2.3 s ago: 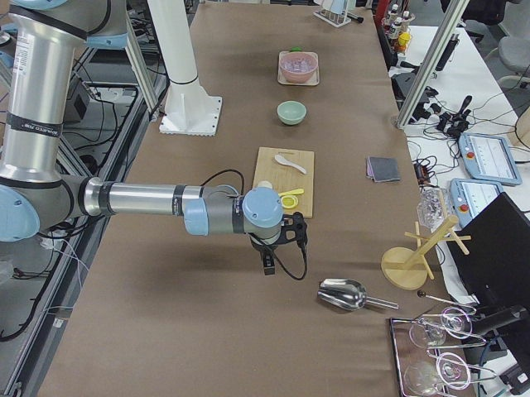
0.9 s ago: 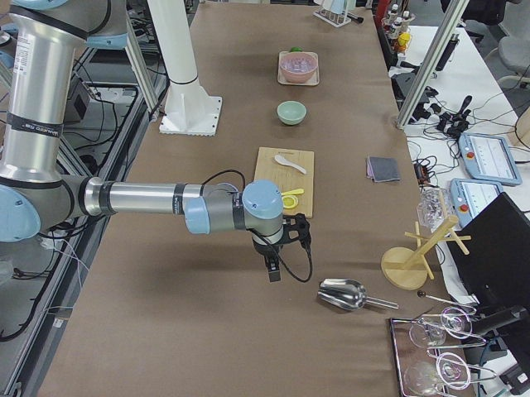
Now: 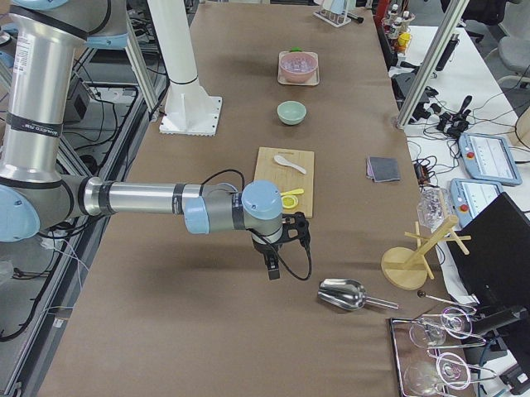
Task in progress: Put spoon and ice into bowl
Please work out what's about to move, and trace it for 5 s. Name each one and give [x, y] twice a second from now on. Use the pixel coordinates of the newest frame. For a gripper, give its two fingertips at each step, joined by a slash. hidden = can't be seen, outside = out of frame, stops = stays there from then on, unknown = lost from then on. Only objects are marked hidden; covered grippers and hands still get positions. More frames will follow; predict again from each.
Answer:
white ceramic spoon: [289, 163] [289, 163] hidden hidden hidden [289, 163] [289, 163] [289, 163] [292, 155] [295, 146] [298, 137]
robot's left gripper: outside outside outside outside/[302, 4] [306, 20]/[309, 25] [309, 35]/[312, 42] [309, 39]/[312, 45] [309, 39]/[312, 46] [308, 40]/[312, 46] [308, 42]/[311, 49] [305, 47]/[308, 55]
robot's right gripper: [268, 245]/[274, 273] [270, 242]/[276, 270] [282, 216]/[284, 243] [289, 184]/[289, 208] [285, 159]/[282, 180] [283, 153]/[279, 167] [291, 158]/[287, 168] [296, 161]/[293, 170] [296, 165]/[294, 170] [296, 160]/[295, 163] [302, 138]/[301, 141]

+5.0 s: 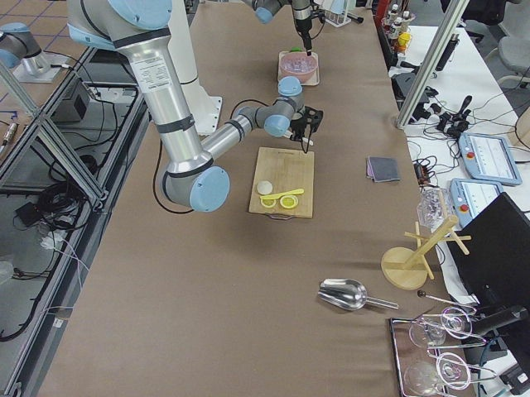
white ceramic spoon: [298, 137] [299, 129] [299, 120] [300, 113] hidden hidden hidden hidden hidden hidden hidden
robot's left gripper: [305, 47]/[308, 55] [302, 53]/[305, 62] [301, 56]/[303, 65] [299, 60]/[301, 69] [300, 62]/[301, 70] [301, 65]/[302, 70] [301, 66]/[302, 70] [301, 67]/[302, 67] [303, 63]/[303, 64] [307, 55]/[306, 63] [309, 55]/[305, 64]
robot's right gripper: [302, 138]/[301, 141] [306, 121]/[304, 123] [305, 114]/[303, 117] [305, 113]/[303, 117] [312, 111]/[304, 124] [311, 118]/[303, 134] [310, 122]/[302, 138] [309, 123]/[300, 140] [307, 125]/[298, 142] [307, 129]/[298, 146] [305, 143]/[300, 161]

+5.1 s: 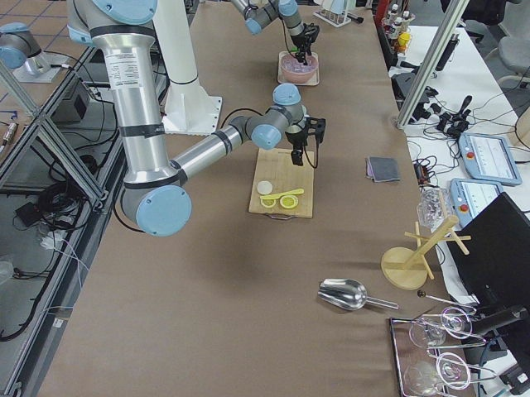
clear ice cube: [301, 69] [301, 69] [301, 69] [302, 69] [302, 71] [299, 79] [296, 87] [289, 93] hidden hidden hidden
robot's left gripper: [309, 56]/[305, 65] [306, 62]/[302, 70] [306, 63]/[301, 71] [306, 65]/[302, 71] [306, 65]/[304, 68] [309, 58]/[307, 61] [299, 80]/[298, 83] [290, 95]/[289, 98] [299, 78]/[296, 89] [314, 39]/[310, 50] [313, 7]/[308, 16]
robot's right gripper: [305, 146]/[301, 164] [304, 149]/[301, 168] [304, 151]/[300, 169] [303, 151]/[300, 170] [301, 151]/[297, 170] [301, 154]/[297, 173] [300, 160]/[298, 180] [301, 163]/[299, 184] [301, 164]/[300, 185] [295, 174]/[296, 196] [296, 187]/[298, 210]

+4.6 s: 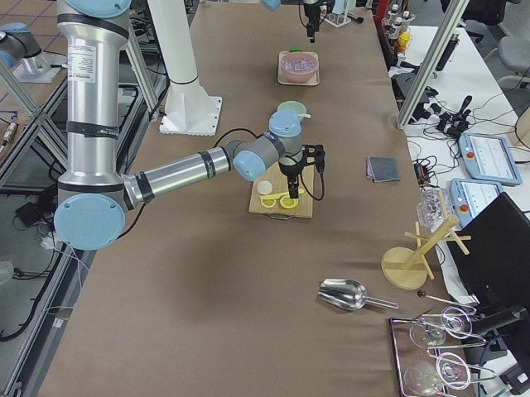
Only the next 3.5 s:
robot's left gripper: [316, 33]/[311, 44] [311, 5]/[306, 13] outside/[293, 6] outside/[289, 5] outside/[287, 1] outside stops
robot's right gripper: [295, 175]/[296, 197] [296, 190]/[299, 214] [298, 206]/[301, 231] [295, 209]/[298, 235] [294, 210]/[297, 236] [294, 210]/[296, 236] [290, 221]/[293, 247] [289, 229]/[293, 256]

